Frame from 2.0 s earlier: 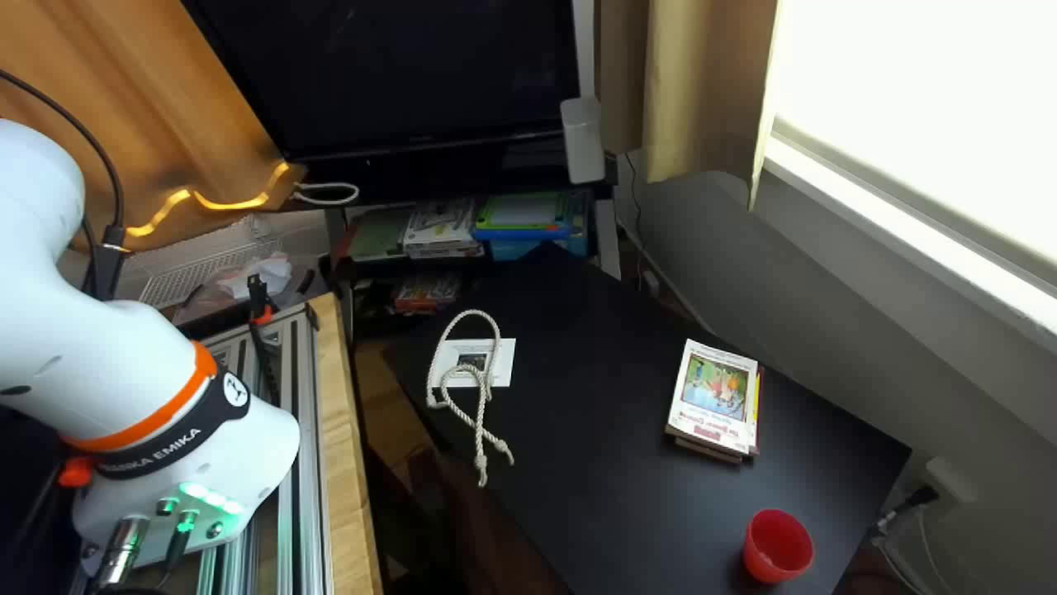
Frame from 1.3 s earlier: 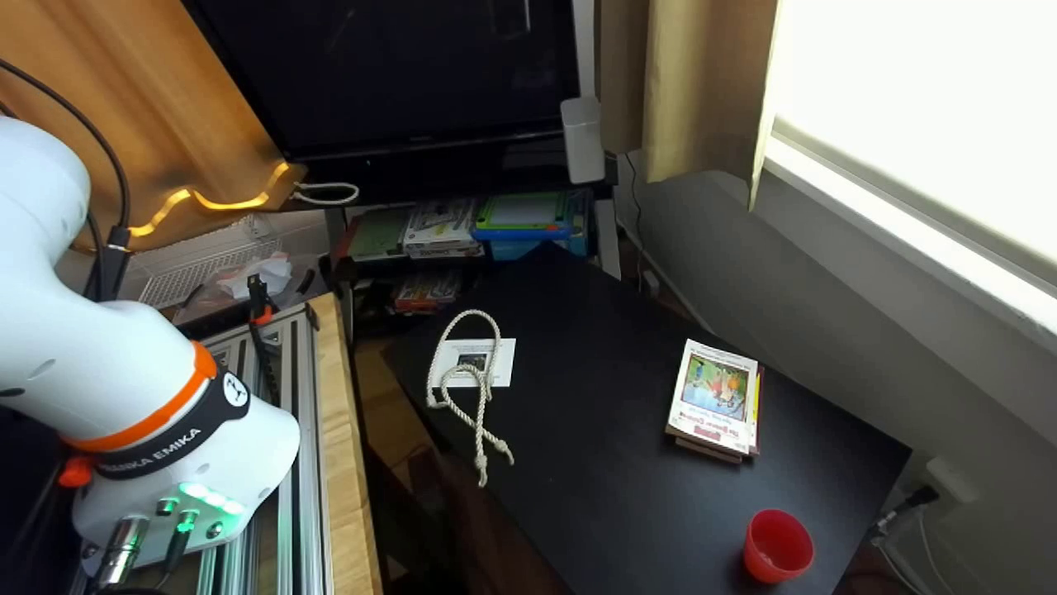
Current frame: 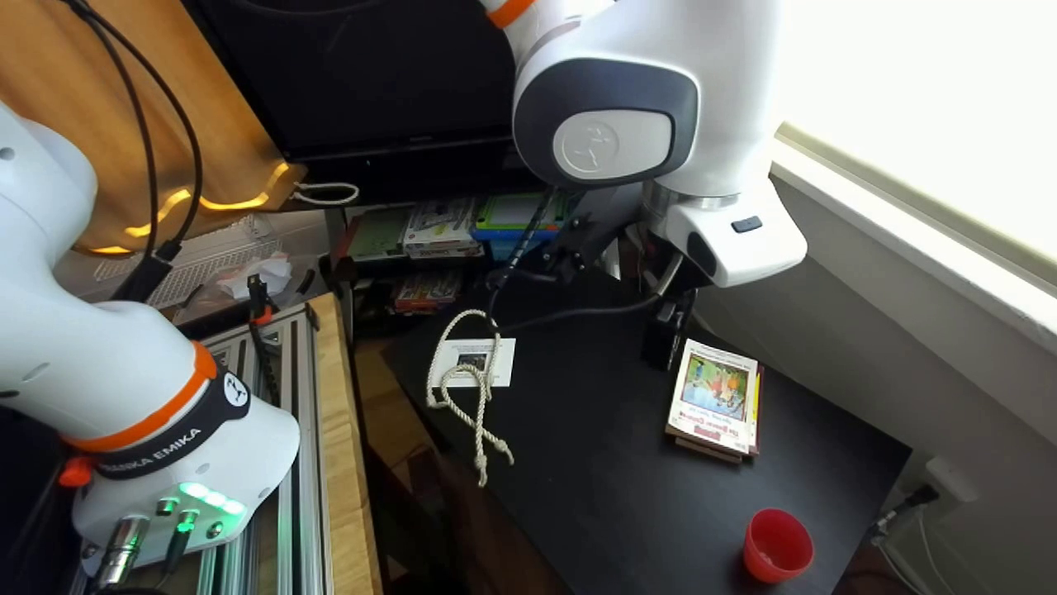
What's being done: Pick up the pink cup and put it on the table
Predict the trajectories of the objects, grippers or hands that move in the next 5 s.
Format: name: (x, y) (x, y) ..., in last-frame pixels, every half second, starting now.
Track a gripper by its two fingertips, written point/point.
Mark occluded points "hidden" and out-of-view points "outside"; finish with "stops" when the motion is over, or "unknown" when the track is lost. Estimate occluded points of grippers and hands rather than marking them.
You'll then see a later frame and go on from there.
gripper: (662, 367)/(683, 309) (666, 401)/(697, 345) (680, 529)/(725, 474) (693, 562)/(738, 507) (713, 587)/(758, 531) outside/(766, 557) outside/(776, 574) outside/(772, 554) outside/(779, 543) (771, 584)/(777, 567) (784, 569)/(785, 566)

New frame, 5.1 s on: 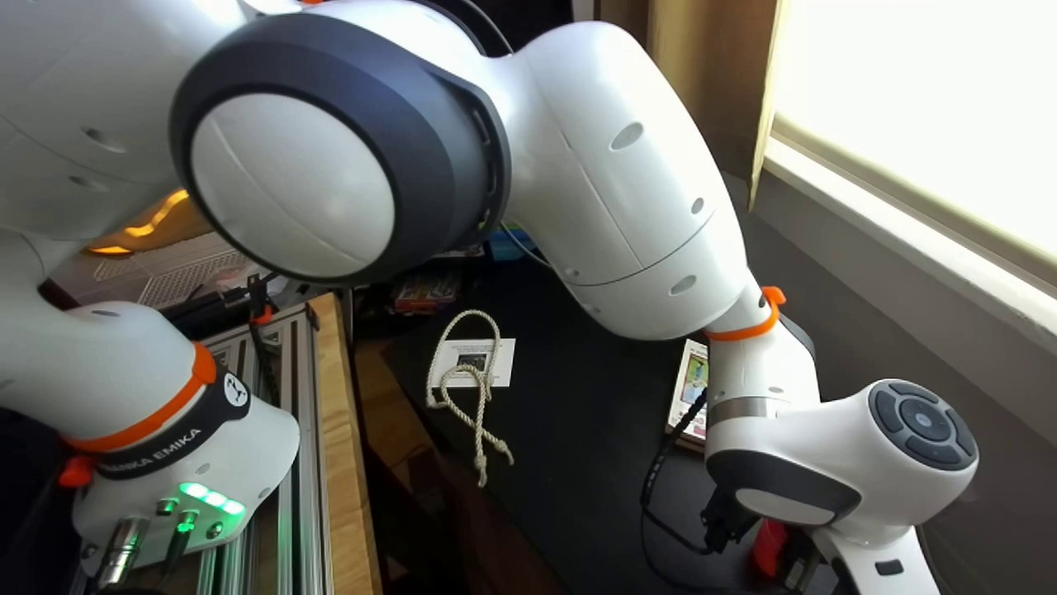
pink cup: (785, 549) (768, 503) (751, 491) (728, 483) hidden hidden hidden hidden hidden (697, 459) (666, 439)
orange cup: (781, 554) (765, 510) (748, 497) (726, 490) hidden hidden hidden hidden (756, 527) stops
gripper: (786, 562)/(787, 559) (769, 517)/(770, 514) (748, 509)/(749, 506) (723, 499)/(723, 497) (714, 508)/(715, 506) (735, 527)/(737, 524) (741, 533)/(743, 530) (739, 528)/(741, 526) (742, 510)/(744, 507) (686, 467)/(687, 465) (659, 461)/(659, 459)

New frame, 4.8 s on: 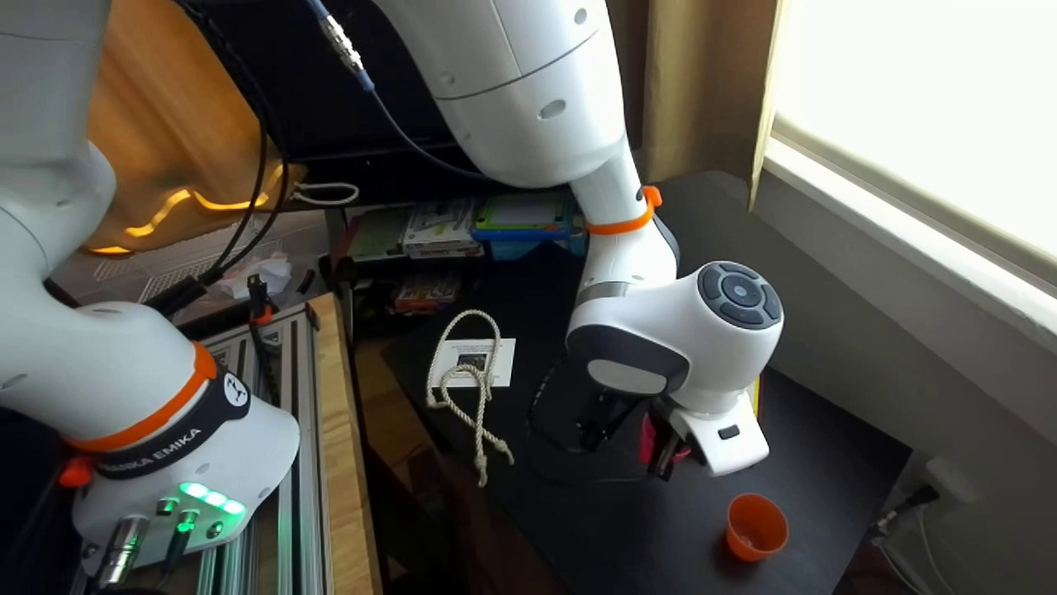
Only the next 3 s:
pink cup: (667, 438) (665, 440) (662, 443) (658, 454) (654, 464) stops
gripper: (662, 458)/(662, 455) (662, 462)/(662, 460) (657, 459)/(657, 457) (652, 473)/(652, 469) (663, 486)/(666, 450) (680, 502)/(681, 439) (708, 492)/(682, 425)

